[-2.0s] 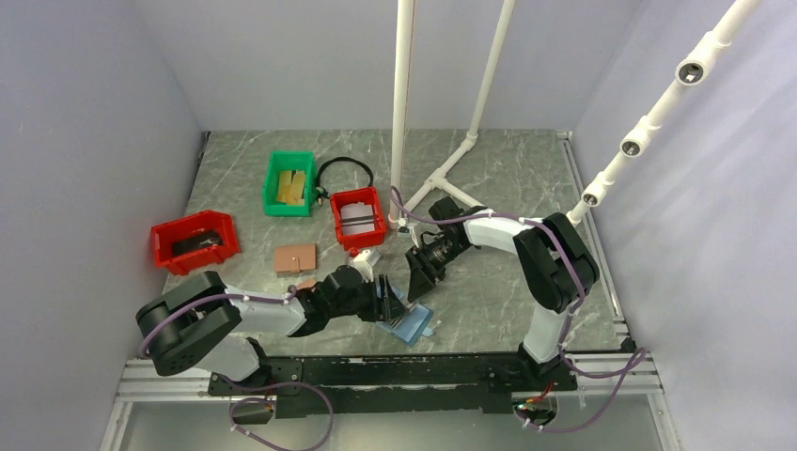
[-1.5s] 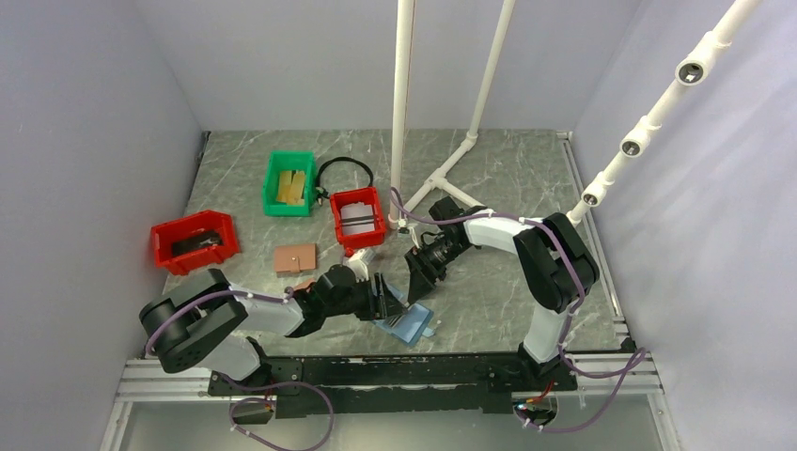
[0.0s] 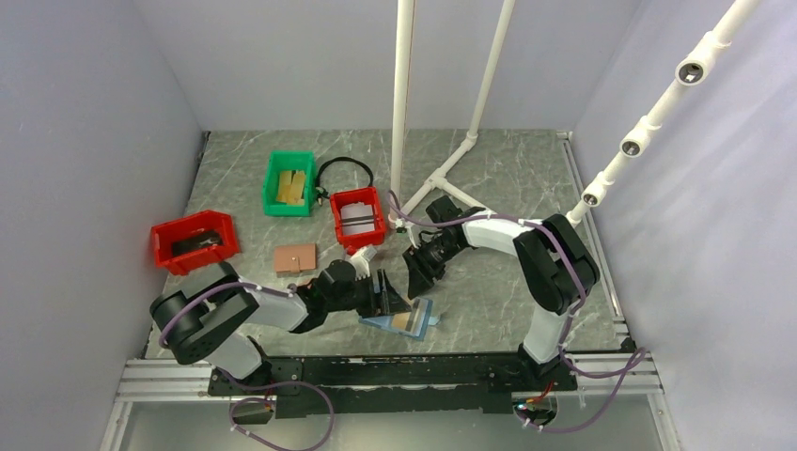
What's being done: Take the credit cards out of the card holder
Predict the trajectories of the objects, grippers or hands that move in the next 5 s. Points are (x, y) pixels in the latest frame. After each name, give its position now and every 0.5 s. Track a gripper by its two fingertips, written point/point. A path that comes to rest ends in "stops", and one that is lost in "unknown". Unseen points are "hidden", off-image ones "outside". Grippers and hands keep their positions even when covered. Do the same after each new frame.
robot's left gripper: (395, 311)/(410, 308) (388, 310)/(404, 307) (370, 304)/(390, 302) (373, 309)/(393, 309) (382, 320)/(397, 321) (389, 318)/(400, 319) (389, 318)/(400, 319) (388, 318)/(401, 318) (389, 317)/(407, 317) stops

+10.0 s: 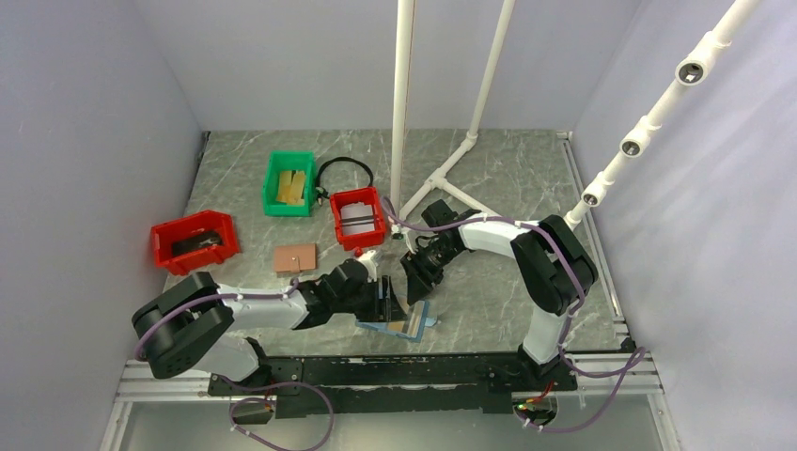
blue card holder: (395, 316) (395, 316) (396, 317) (396, 319) (395, 318) (394, 318) (398, 303) (402, 290) (406, 284) (406, 284) (401, 287)
gold credit card: (402, 318) (400, 318) (396, 316) (391, 314) (389, 313) (387, 313) (390, 300) (397, 286) stops
robot's left gripper: (390, 317)/(406, 317) (389, 316)/(406, 317) (389, 316)/(408, 316) (389, 315)/(401, 316) (386, 313)/(393, 313) (385, 312)/(386, 312) (386, 303)/(386, 303) (399, 289)/(399, 289) (402, 285)/(402, 285) (392, 285)/(395, 284) (386, 286)/(386, 286)
robot's right gripper: (408, 303)/(413, 296) (408, 304)/(411, 299) (405, 303)/(407, 299) (403, 304)/(405, 300) (405, 304)/(409, 298) (406, 303)/(409, 298) (404, 300)/(407, 295) (407, 289)/(409, 286) stops

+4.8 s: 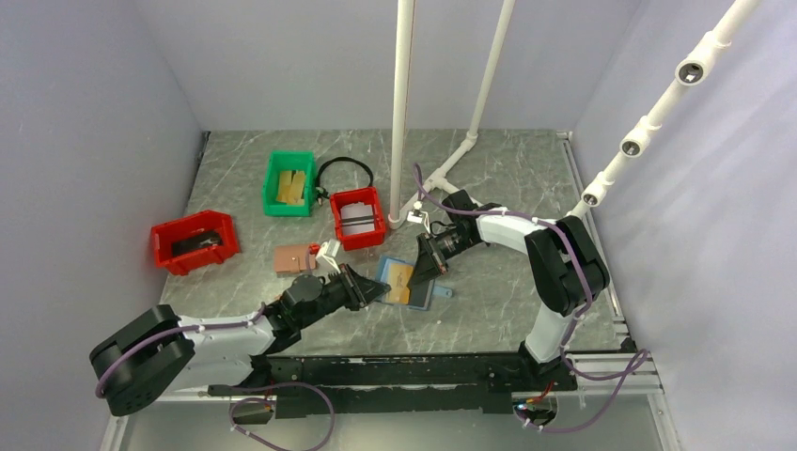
blue card holder: (406, 284) (392, 291) (378, 297) (365, 303) stops
gold credit card: (398, 282) (401, 284) (404, 287) (406, 289) (405, 288) (403, 287) (385, 275) (315, 222) (283, 186) (289, 178) (292, 187)
robot's left gripper: (389, 286)/(389, 286) (384, 287)/(384, 287) (367, 298)/(367, 298) (351, 299)/(362, 295) (358, 298)/(379, 297) (397, 288)/(406, 289) (388, 279)/(388, 279) (318, 221)/(318, 221) (275, 171)/(275, 171) (287, 175)/(287, 175) (265, 158)/(286, 150)
robot's right gripper: (408, 286)/(408, 286) (410, 288)/(410, 288) (414, 290)/(414, 290) (414, 291)/(414, 291) (413, 290)/(413, 290) (413, 290)/(413, 290) (415, 288)/(415, 282) (421, 276)/(424, 262) stops

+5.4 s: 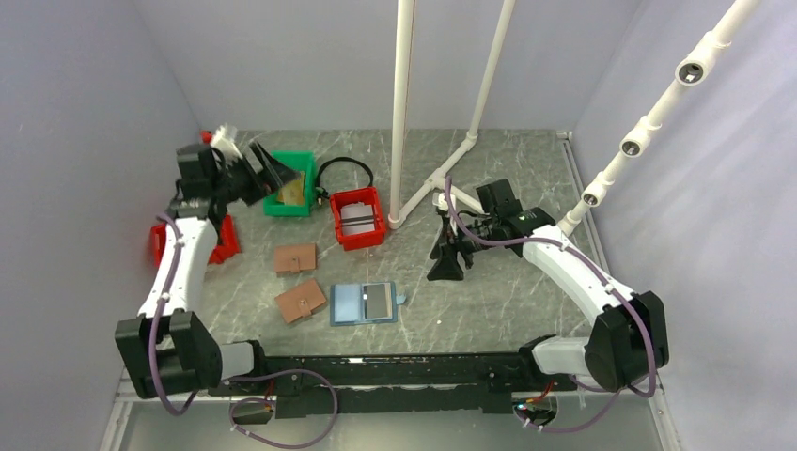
blue card holder: (365, 303) (365, 303) (365, 303) (371, 302) (379, 301) (380, 301) (383, 301) (387, 297) (391, 295) stops
robot's left gripper: (279, 188)/(300, 174) (350, 286)/(364, 282) (359, 294)/(371, 290) (366, 303)/(378, 300) (379, 301)/(390, 298) (373, 302)/(384, 299) (381, 300)/(388, 296) (386, 295)/(393, 291) stops
robot's right gripper: (428, 277)/(430, 257) (412, 298)/(411, 291) (397, 307)/(397, 305) (391, 299)/(391, 298) (396, 294)/(397, 294) (395, 289)/(395, 289) (394, 289)/(394, 288) (393, 289)/(394, 289) (399, 285)/(400, 284) (409, 281)/(412, 279) (405, 283)/(407, 282)

